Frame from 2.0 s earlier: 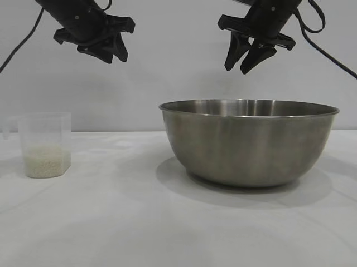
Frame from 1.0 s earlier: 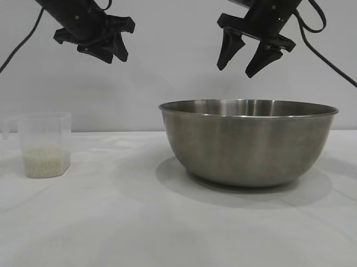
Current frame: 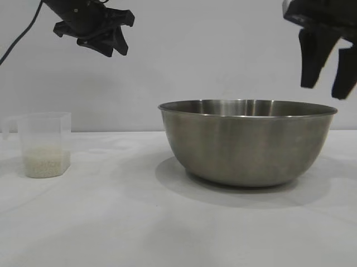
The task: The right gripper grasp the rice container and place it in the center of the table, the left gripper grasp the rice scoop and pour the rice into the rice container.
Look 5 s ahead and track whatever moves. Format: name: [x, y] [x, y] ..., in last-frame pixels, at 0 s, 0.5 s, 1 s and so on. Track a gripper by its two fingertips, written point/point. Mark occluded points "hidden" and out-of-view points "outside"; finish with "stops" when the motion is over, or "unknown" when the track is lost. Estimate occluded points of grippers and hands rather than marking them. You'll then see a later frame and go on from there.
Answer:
stainless steel bowl: [248, 141] [238, 142] [228, 143] [218, 143] stops
left gripper: [109, 56]/[125, 54] [109, 56]/[125, 54] [109, 56]/[125, 54] [109, 56]/[125, 54] [109, 56]/[125, 54] [109, 46]/[125, 44] [100, 39]/[116, 38] [45, 34]/[66, 32] [14, 42]/[27, 26] [13, 65]/[5, 21] [15, 110]/[6, 68]
right gripper: [307, 86]/[339, 98] [299, 99]/[324, 107] [291, 112]/[309, 117] [284, 125]/[294, 126] [265, 73]/[300, 84] [316, 18]/[350, 21] outside outside outside outside outside

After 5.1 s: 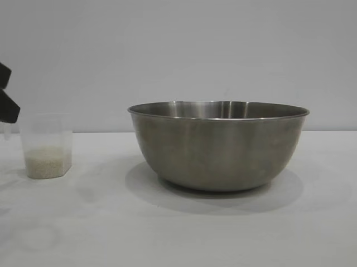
clear plastic measuring cup: [44, 145] [44, 145] [44, 145] [44, 145] [51, 136] [79, 100] [107, 64] [149, 47] [183, 64] [182, 65] [178, 54]
left gripper: [15, 118]/[7, 78] outside outside outside [30, 132]/[24, 122] [60, 90]/[60, 81] [89, 48]/[96, 41] [145, 22]/[153, 15] [198, 36]/[203, 28] [205, 39]/[211, 30] [200, 28]/[205, 20]

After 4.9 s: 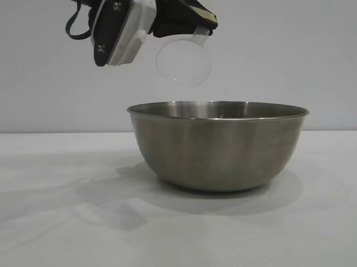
clear plastic measuring cup: [184, 61] [159, 34] [110, 43] [64, 90] [62, 124] [64, 140] [63, 143] stops
left gripper: [210, 33]/[216, 24] [166, 14]/[171, 9] [103, 26]/[109, 23] [53, 73]/[59, 70] [49, 108]/[55, 105] [48, 128]/[52, 123] [36, 149]/[33, 141] [3, 106]/[15, 88] outside outside outside

